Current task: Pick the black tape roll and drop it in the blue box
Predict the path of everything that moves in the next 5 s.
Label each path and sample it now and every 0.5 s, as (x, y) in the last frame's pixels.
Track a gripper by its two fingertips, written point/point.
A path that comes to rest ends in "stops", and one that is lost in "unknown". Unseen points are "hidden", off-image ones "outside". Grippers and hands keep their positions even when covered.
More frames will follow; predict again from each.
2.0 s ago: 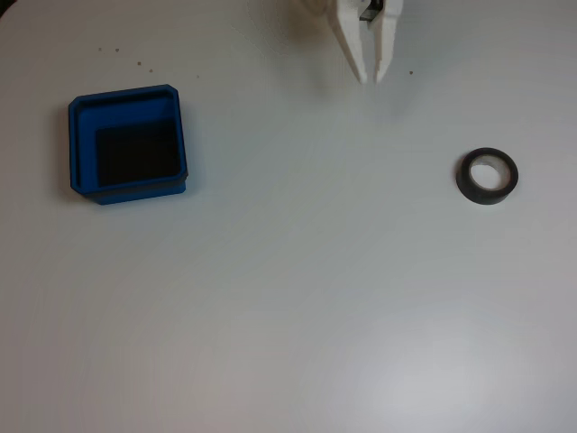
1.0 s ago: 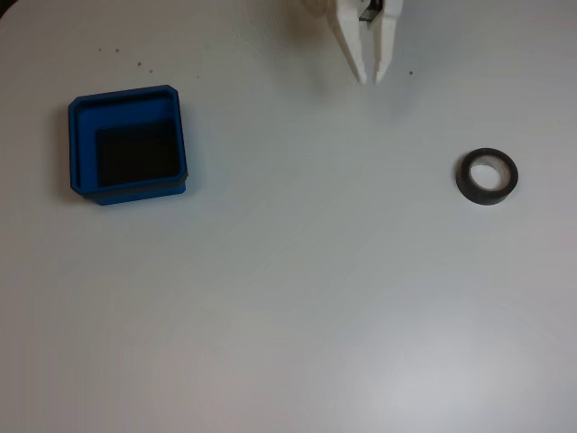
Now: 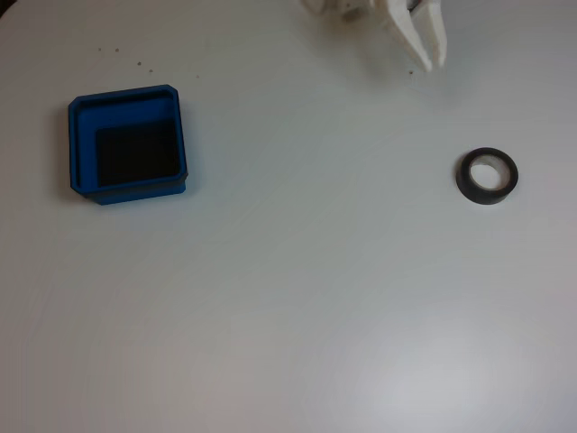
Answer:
white robot gripper: (429, 70)/(442, 67) (460, 58)/(470, 53) (473, 52)/(481, 47) (481, 48)/(489, 43) (490, 63)/(498, 57) (499, 82)/(507, 76) (504, 100)/(512, 94) (505, 123)/(513, 117) (507, 129)/(515, 122) (507, 130)/(520, 118) (508, 129)/(528, 110)

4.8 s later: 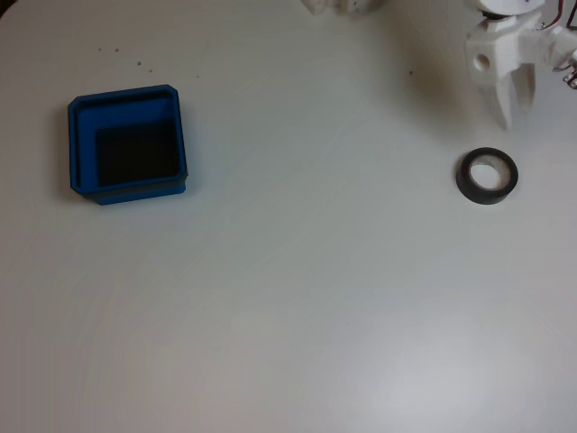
white robot gripper: (508, 129)/(528, 110) (508, 129)/(528, 110) (499, 140)/(519, 121) (501, 139)/(521, 119) (502, 155)/(522, 134) (503, 171)/(522, 149) (499, 174)/(516, 155) (498, 174)/(515, 155) (498, 174)/(515, 155) (494, 174)/(512, 155) (491, 175)/(508, 156)

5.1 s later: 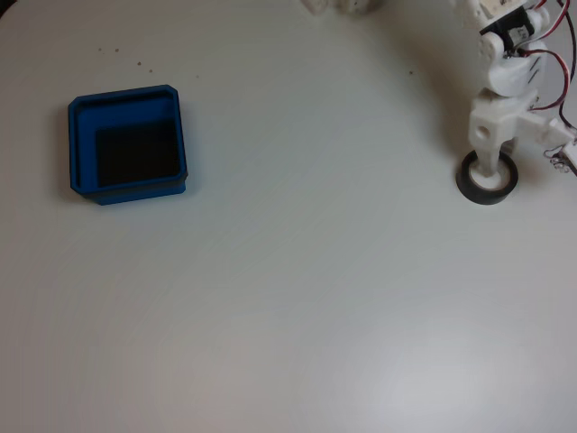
black tape roll: (487, 176) (487, 176) (481, 181) (481, 181) (487, 179) (502, 161) (456, 120) (313, 107) (197, 72) (148, 47) (125, 71)
white robot gripper: (490, 176)/(508, 156) (490, 176)/(508, 156) (491, 176)/(500, 165) (491, 176)/(500, 165) (498, 173)/(507, 162) (513, 155)/(524, 142) (469, 116)/(482, 103) (331, 108)/(348, 104) (215, 74)/(233, 83) (164, 51)/(180, 64) (138, 80)/(152, 91)

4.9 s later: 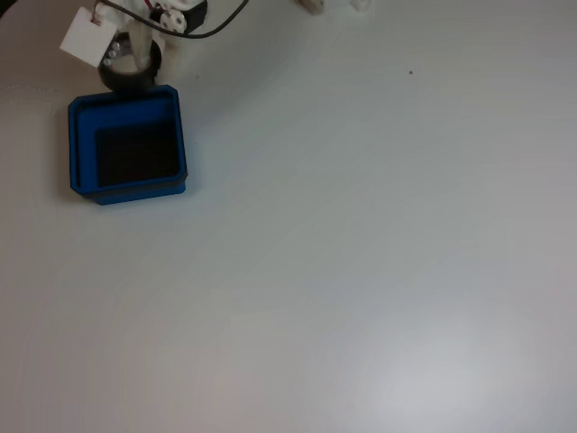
black tape roll: (130, 62) (105, 108) (105, 112) (104, 115) (104, 119) (104, 119) (109, 123) (112, 125) (115, 137) (127, 156) (129, 159)
white robot gripper: (142, 69)/(157, 81) (119, 120)/(133, 133) (119, 123)/(132, 135) (118, 125)/(132, 138) (118, 128)/(132, 141) (118, 128)/(132, 141) (122, 132)/(135, 145) (124, 135)/(138, 147) (124, 137)/(141, 149) (124, 139)/(147, 153) (127, 109)/(152, 125)

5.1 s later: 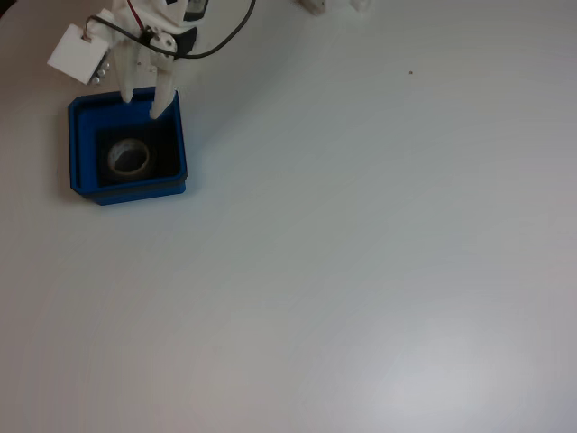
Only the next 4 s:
white robot gripper: (127, 102)/(152, 118) (155, 71)/(181, 88) (190, 51)/(215, 66) (218, 44)/(243, 59) (224, 51)/(248, 66) (234, 60)/(258, 72) (289, 80)/(314, 86) (340, 92)/(365, 92) (363, 91)/(388, 89)

